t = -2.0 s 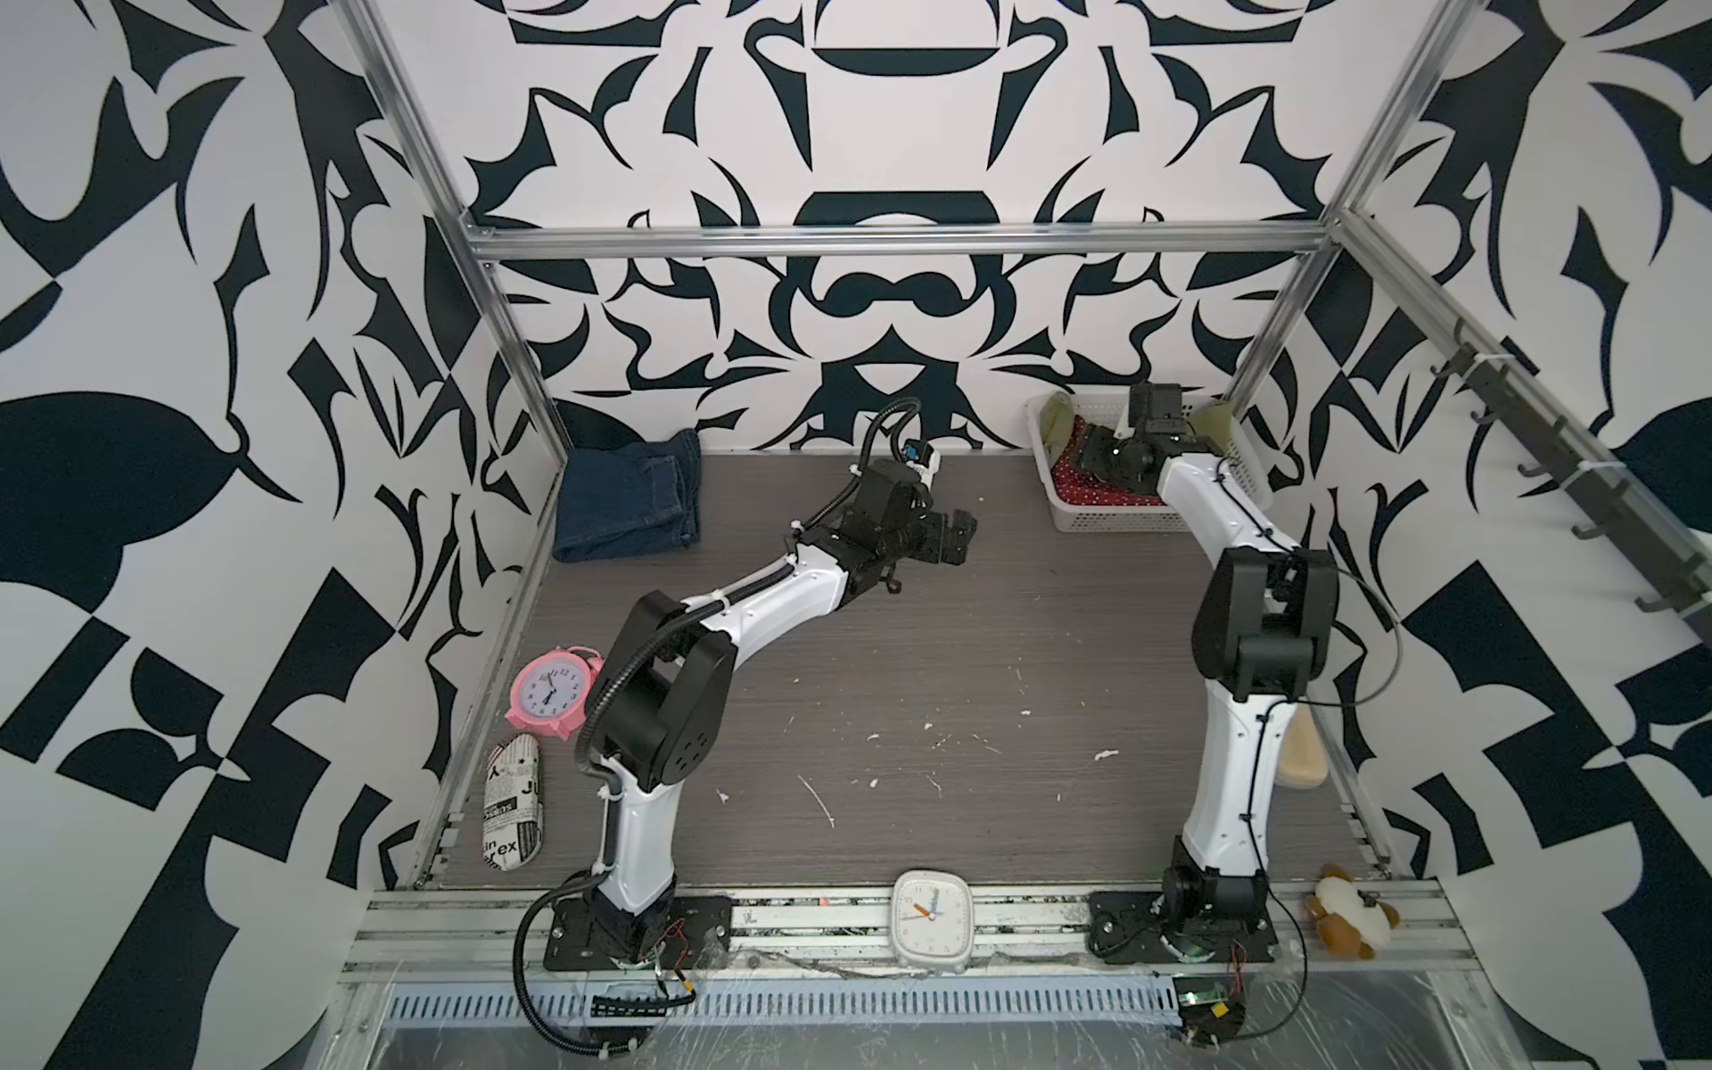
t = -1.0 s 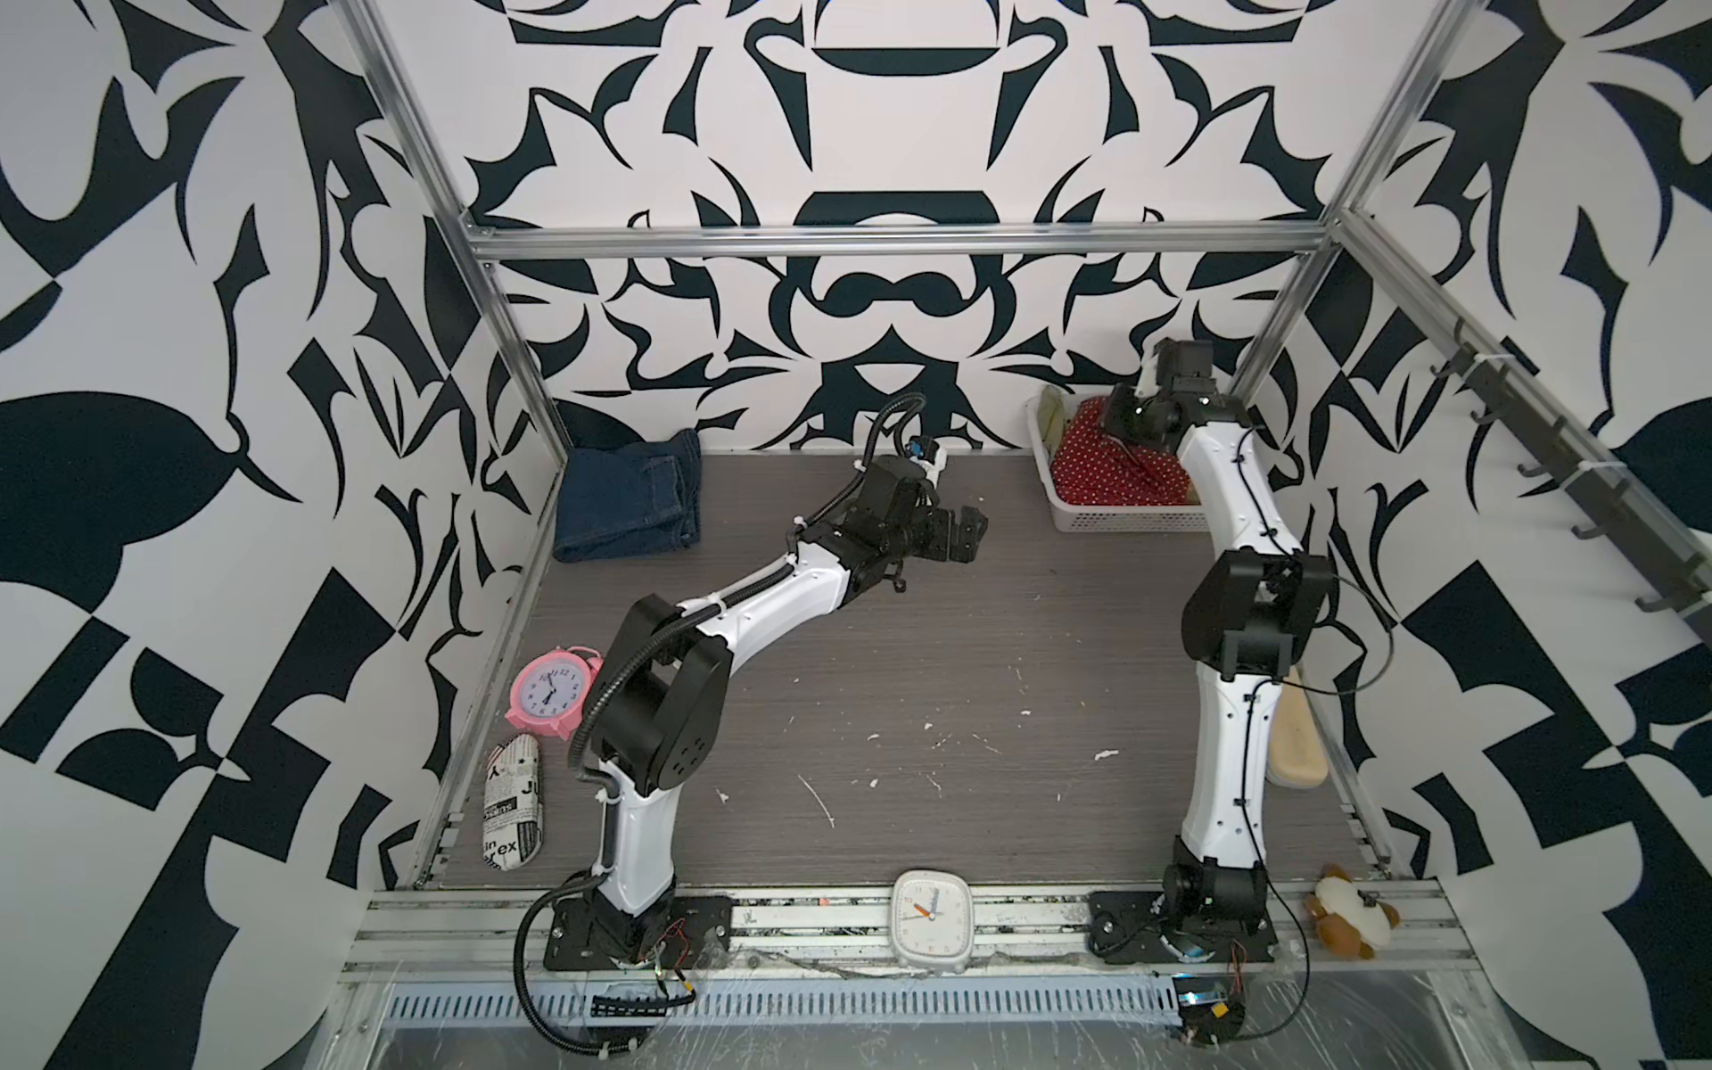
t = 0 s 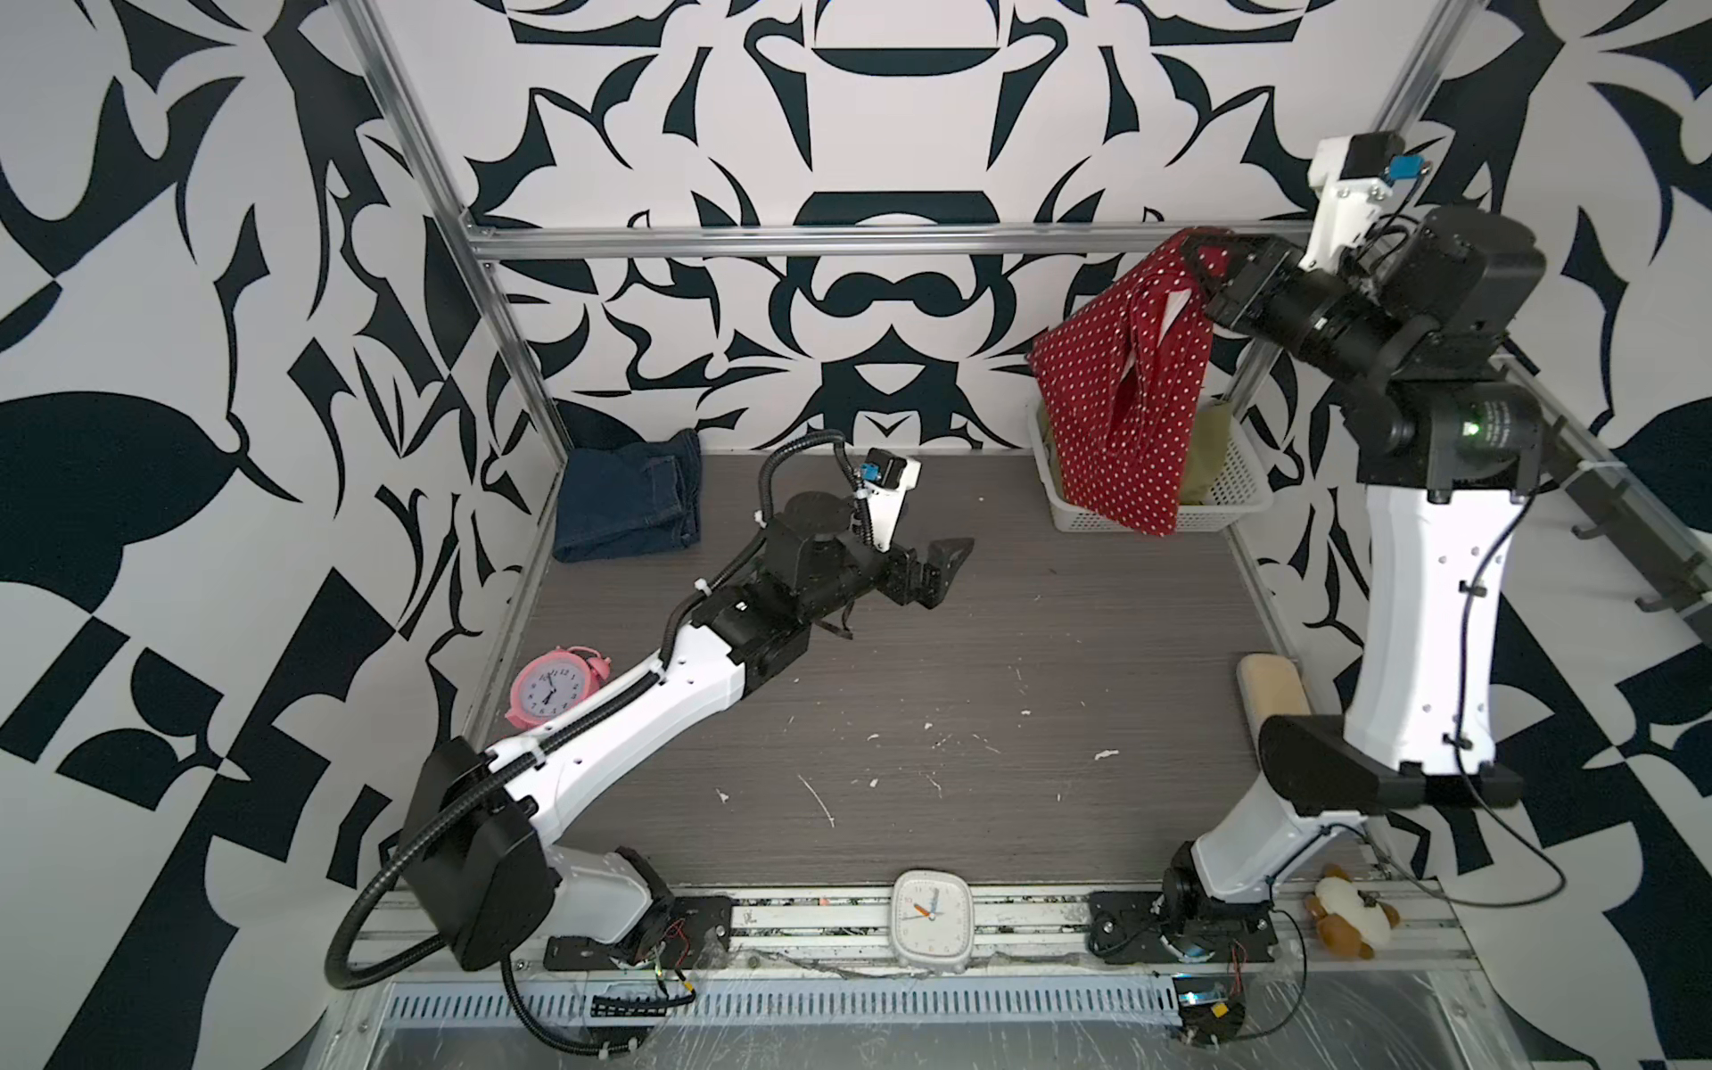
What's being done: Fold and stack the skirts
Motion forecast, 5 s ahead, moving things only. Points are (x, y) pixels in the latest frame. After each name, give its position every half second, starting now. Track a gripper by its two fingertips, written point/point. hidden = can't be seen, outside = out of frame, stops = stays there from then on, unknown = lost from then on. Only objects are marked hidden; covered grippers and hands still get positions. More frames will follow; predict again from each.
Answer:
red polka-dot skirt: (1126, 388) (947, 655) (939, 666) (948, 662) (953, 660) (955, 658) (953, 665) (941, 673) (934, 674) (929, 666) (925, 650)
left gripper: (974, 543)/(942, 594) (907, 637)/(880, 690) (907, 685)/(885, 725) (932, 712)/(908, 745) (944, 698)/(919, 727) (943, 688)/(928, 707) (937, 645)/(928, 656) (915, 605)/(910, 615) (910, 604)/(905, 615) (872, 605)/(866, 616) (801, 601)/(796, 612)
right gripper: (1190, 246)/(1188, 259) (982, 551)/(982, 562) (936, 605)/(936, 615) (977, 581)/(977, 597) (994, 584)/(994, 607) (999, 594)/(1001, 623) (1008, 601)/(1010, 633) (973, 660)/(974, 690) (967, 693)/(968, 712) (1006, 668)/(1007, 681) (1080, 598)/(1081, 609)

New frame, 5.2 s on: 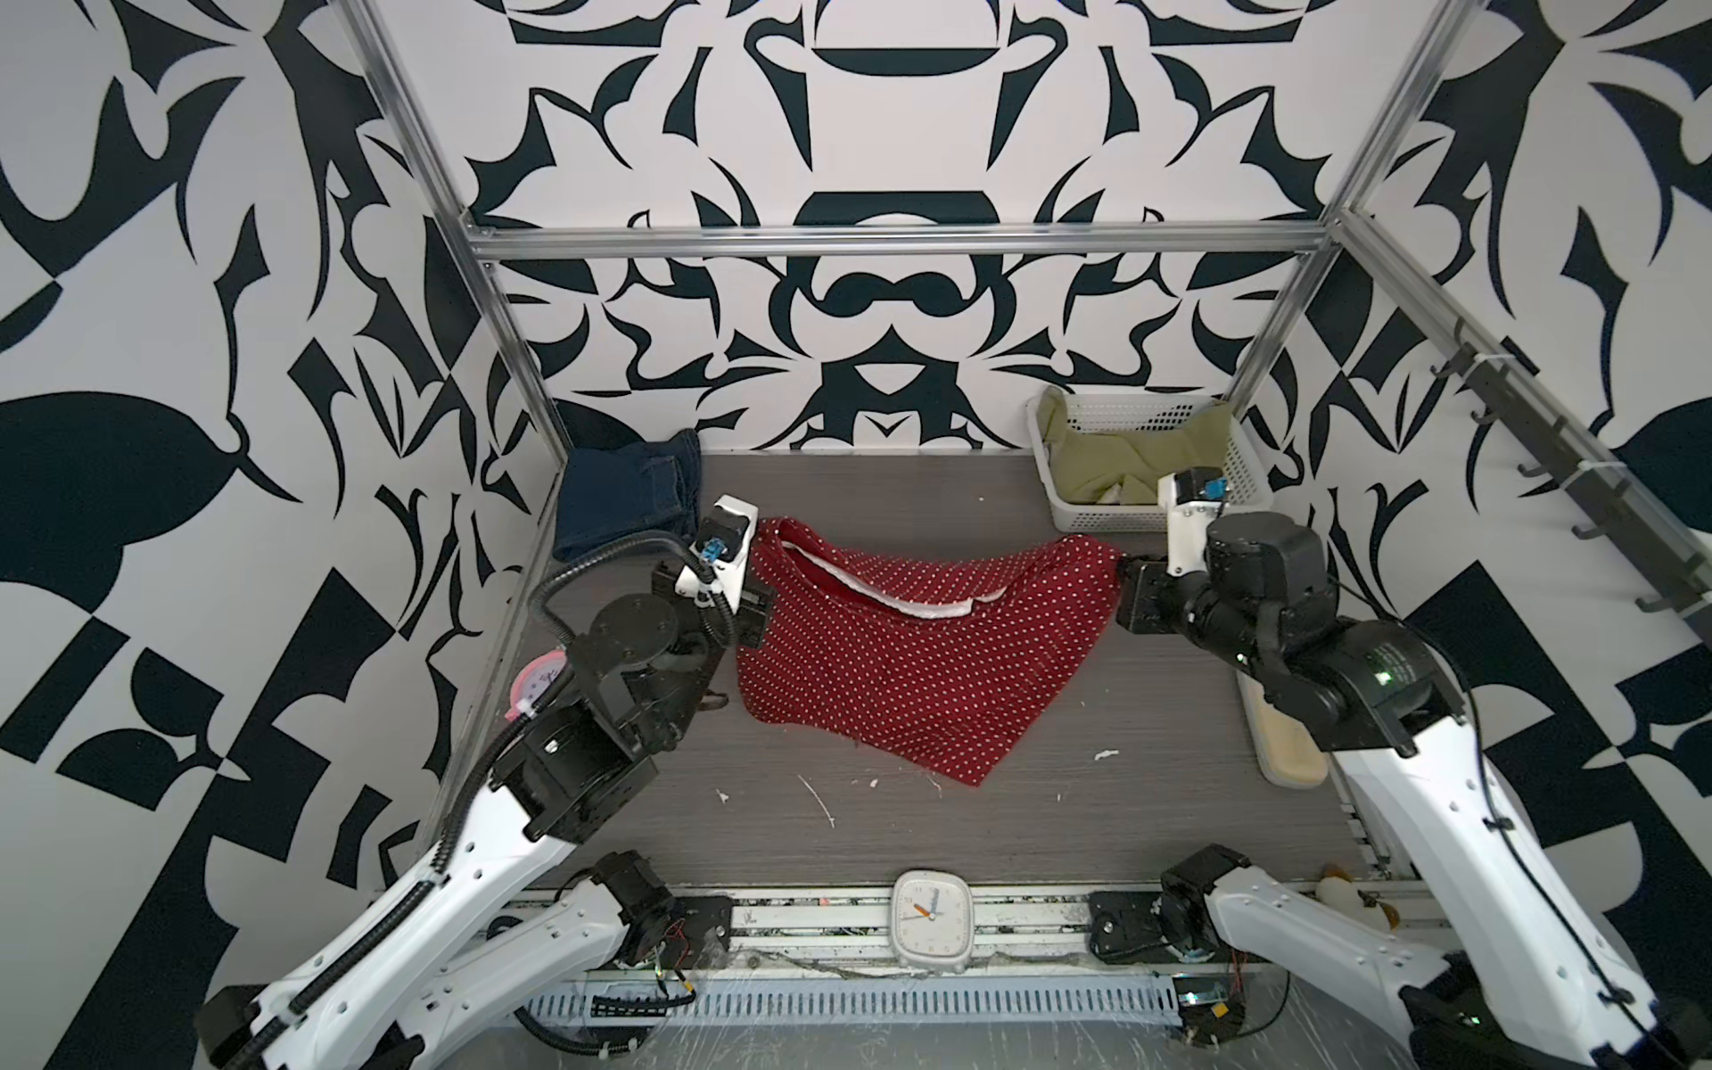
red polka-dot skirt: (923, 642) (939, 647) (978, 642) (1049, 621) (877, 613) (842, 672) (837, 674) (839, 667) (846, 655) (859, 645) (856, 643)
left gripper: (768, 599)/(762, 610) (743, 612)/(739, 622) (745, 606)/(742, 617) (781, 578)/(778, 588) (720, 588)/(722, 602) (720, 576)/(729, 615) (775, 609)/(777, 643) (763, 600)/(766, 641) (747, 586)/(753, 634) (766, 596)/(770, 641) (780, 612)/(782, 653)
right gripper: (1116, 564)/(1116, 575) (1184, 556)/(1183, 567) (1250, 537)/(1246, 548) (1311, 500)/(1305, 514) (947, 401)/(950, 415) (938, 464)/(951, 503) (979, 633)/(984, 667) (974, 642)/(975, 666) (972, 594)/(972, 610) (993, 564)/(993, 583) (994, 602)/(994, 621)

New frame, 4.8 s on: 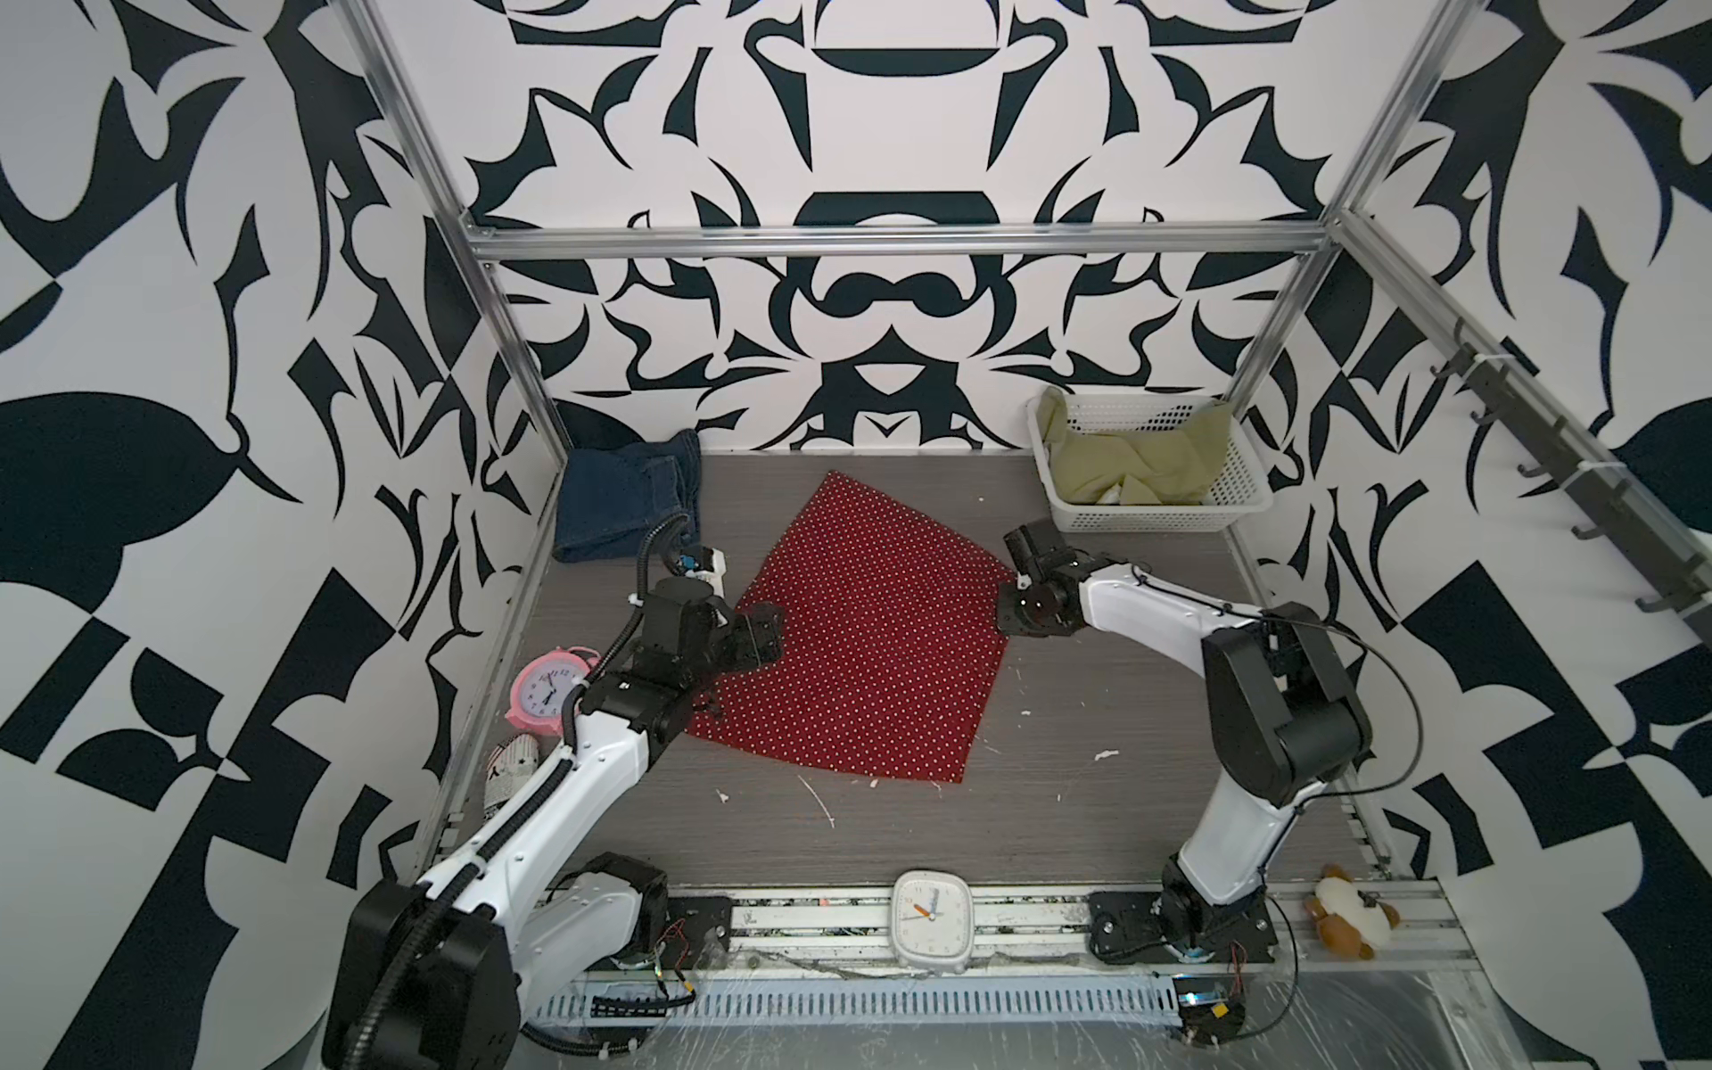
red polka-dot skirt: (859, 645) (850, 636) (842, 623) (840, 621) (842, 615) (859, 607) stops
left gripper: (778, 615)/(781, 655) (776, 605)/(779, 649) (764, 606)/(768, 652) (763, 624)/(768, 664) (759, 622)/(766, 664) (754, 625)/(765, 665) (746, 692)/(757, 724) (745, 727)/(751, 744) (739, 719)/(742, 729) (729, 697)/(732, 706) (720, 677)/(722, 686)
right gripper: (1000, 602)/(1000, 626) (982, 580)/(982, 594) (970, 546)/(970, 563) (969, 586)/(969, 607) (959, 566)/(959, 582) (964, 537)/(964, 554) (979, 570)/(983, 598) (993, 636)/(995, 659) (1001, 665)/(1001, 681) stops

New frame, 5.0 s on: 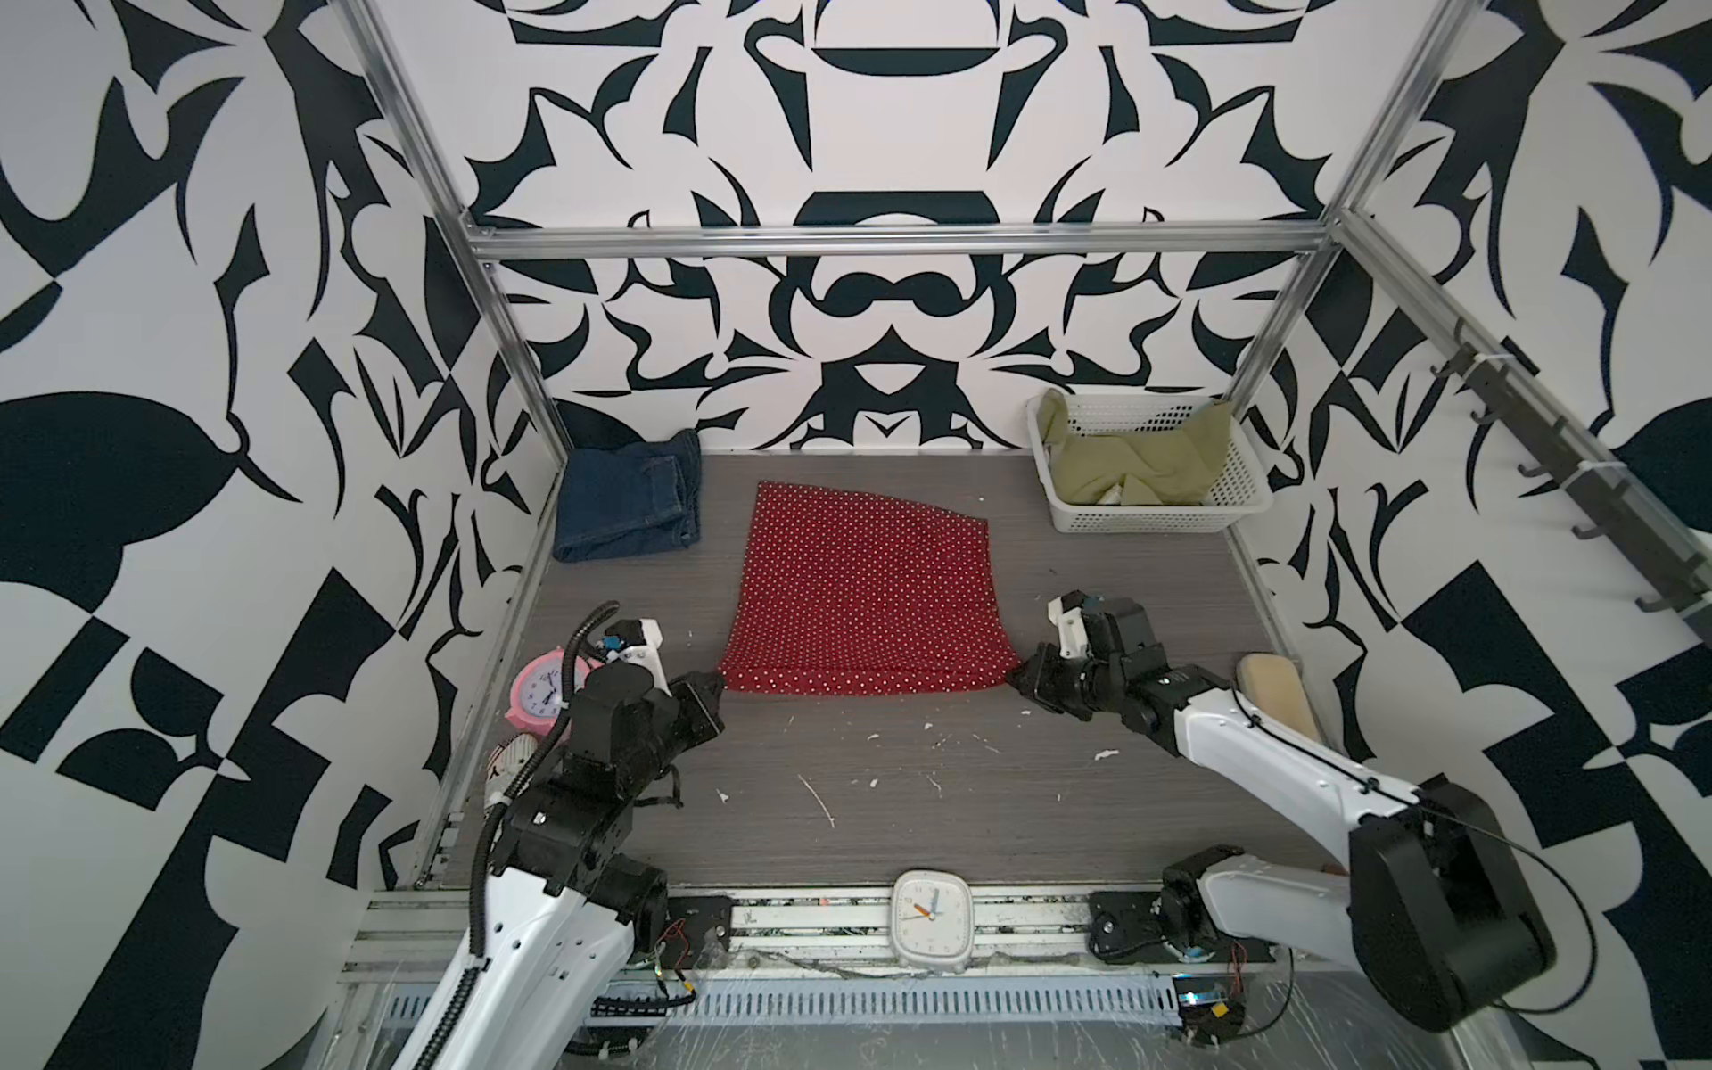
red polka-dot skirt: (864, 597) (877, 645) (872, 639) (872, 629) (872, 629) (874, 636) (879, 659) (873, 638) (870, 630) (858, 629) (851, 629)
left gripper: (720, 677)/(722, 685) (720, 687)/(722, 695) (728, 637)/(730, 647) (728, 586)/(730, 597) (732, 583)/(735, 593) (730, 632)/(732, 643) (737, 695)/(737, 705) (729, 611)/(731, 621) (731, 576)/(734, 587) (736, 559)/(739, 571) (739, 554)/(742, 570)
right gripper: (1011, 669)/(1011, 679) (1043, 706)/(1043, 717) (1019, 607)/(1019, 618) (1022, 580)/(1022, 591) (1025, 583)/(1025, 594) (1039, 646)/(1039, 657) (1049, 710)/(1049, 721) (1026, 622)/(1026, 633) (1009, 580)/(1009, 590) (1006, 548)/(1005, 568) (997, 540)/(994, 566)

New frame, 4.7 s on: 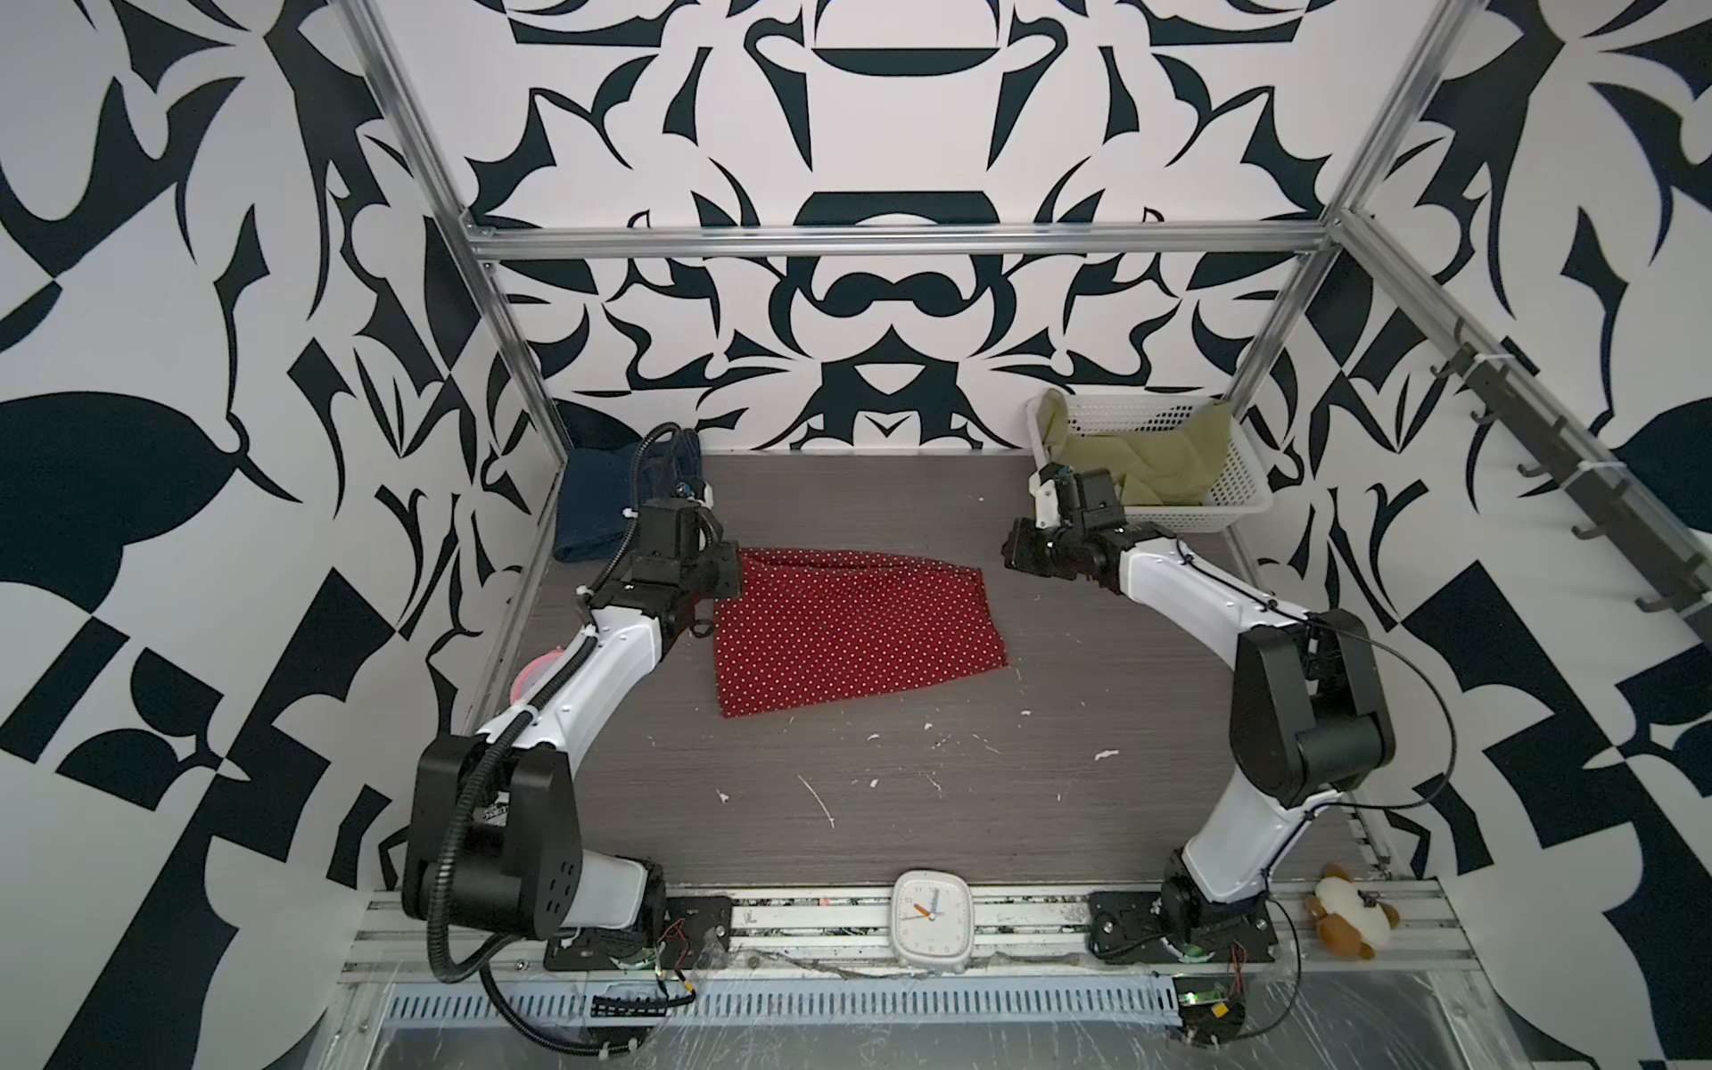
left gripper: (738, 554)/(741, 567) (739, 554)/(742, 573) (741, 554)/(743, 578) (735, 551)/(738, 569) (736, 543)/(739, 555) (738, 521)/(742, 548) (741, 535)/(747, 571) (750, 579)/(756, 613) (760, 623)/(765, 655) (758, 575)/(762, 604) (754, 547)/(757, 567)
right gripper: (1009, 535)/(1006, 562) (990, 544)/(987, 570) (971, 553)/(968, 577) (973, 555)/(972, 573) (976, 555)/(976, 570) (974, 541)/(975, 563) (975, 559)/(978, 585) (979, 607)/(980, 632) (982, 655)/(982, 679) (972, 639)/(973, 656) (966, 629)/(968, 642)

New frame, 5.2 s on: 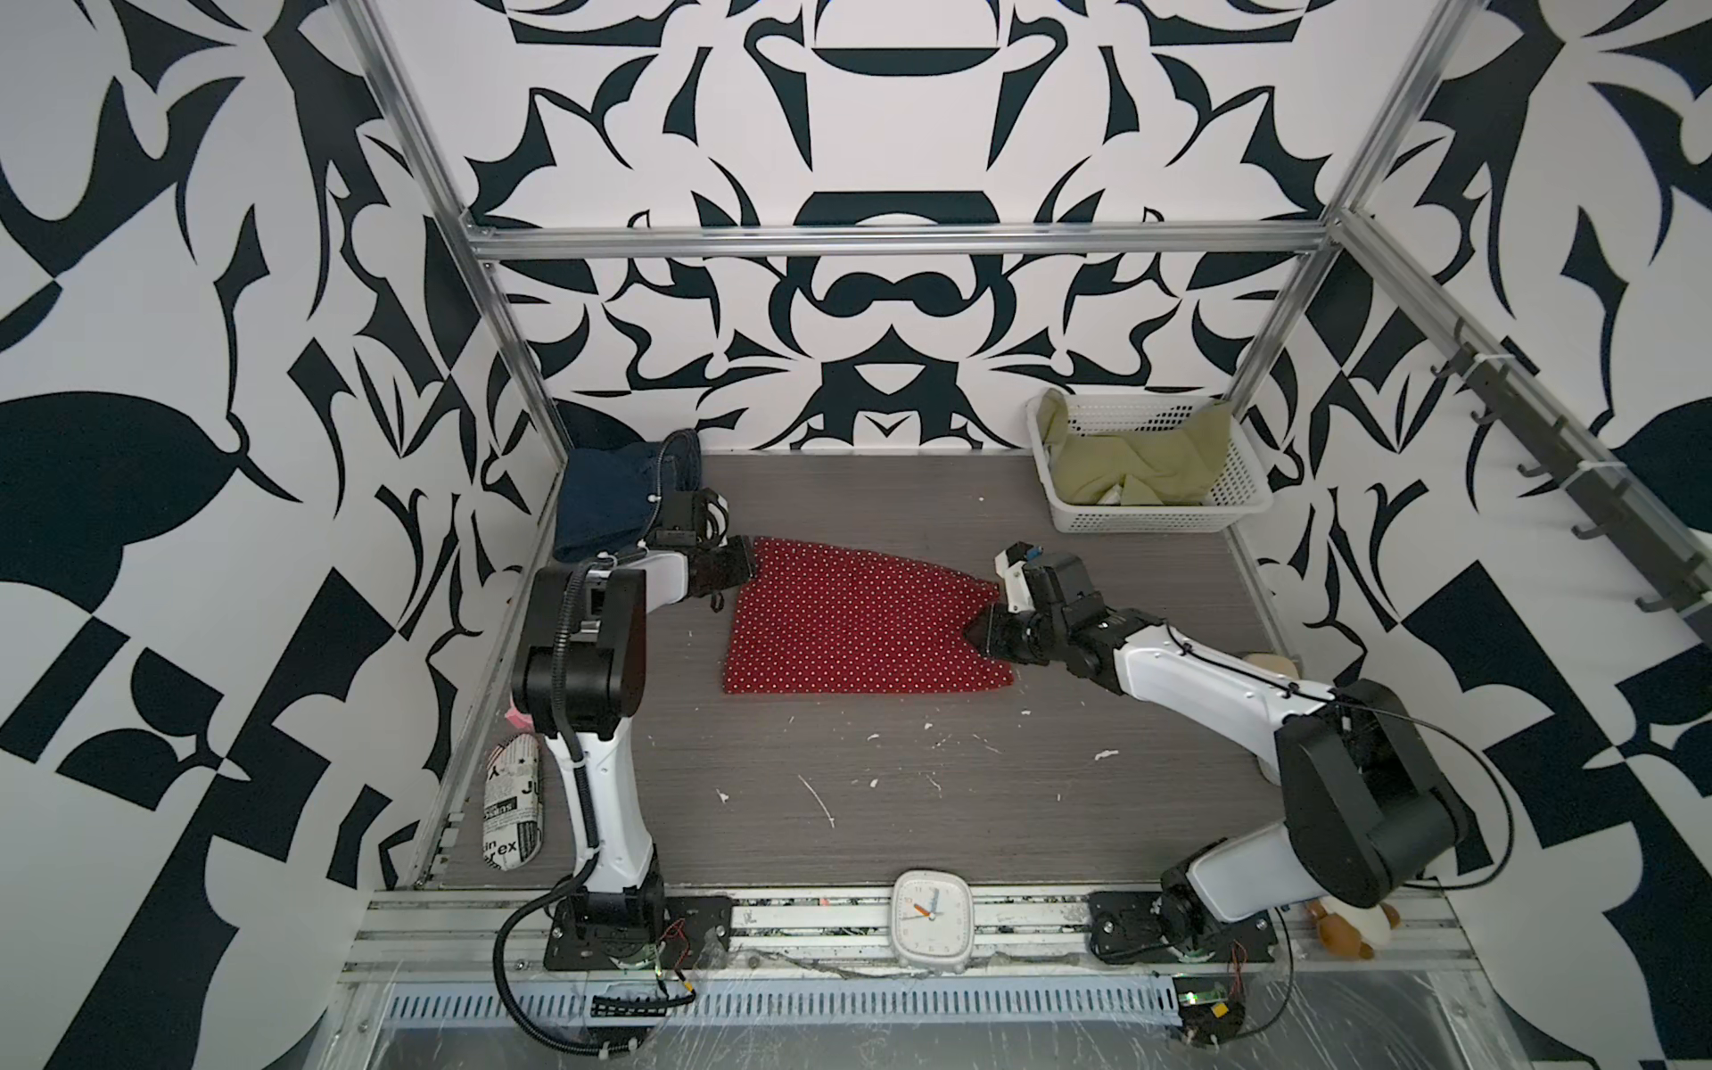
left gripper: (752, 548)/(754, 562) (749, 535)/(749, 546) (756, 510)/(756, 521) (769, 499)/(769, 510) (777, 496)/(777, 513) (776, 495)/(777, 526) (774, 515)/(778, 551) (770, 572)/(775, 606) (765, 629)/(773, 661) (778, 617)/(785, 647) (786, 611)/(792, 637)

